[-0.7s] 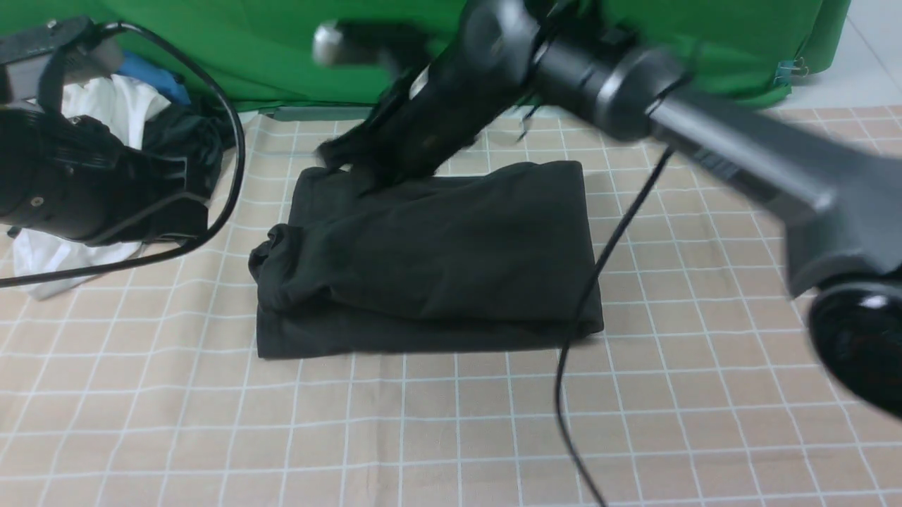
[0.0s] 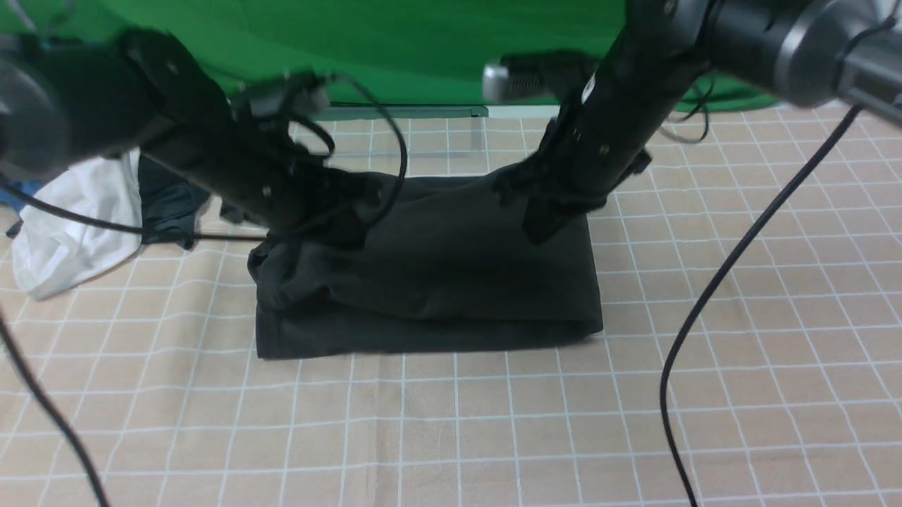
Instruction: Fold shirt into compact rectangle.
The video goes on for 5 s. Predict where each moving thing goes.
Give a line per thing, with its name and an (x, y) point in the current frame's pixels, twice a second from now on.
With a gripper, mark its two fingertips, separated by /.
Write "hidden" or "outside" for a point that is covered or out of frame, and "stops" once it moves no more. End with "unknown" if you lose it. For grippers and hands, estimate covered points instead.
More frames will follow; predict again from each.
robot's left gripper: (360, 242)/(361, 242) (328, 296)/(329, 296) (306, 308)/(308, 308) (251, 266)/(253, 266) (76, 147)/(79, 147) (13, 348)/(16, 348) (2, 297)/(5, 297) outside/(2, 299) outside (32, 430)/(36, 430) (33, 432)/(37, 432)
robot's right gripper: (530, 233)/(533, 232) (563, 308)/(566, 306) (545, 288)/(548, 287) (575, 255)/(578, 253) outside outside outside outside stops

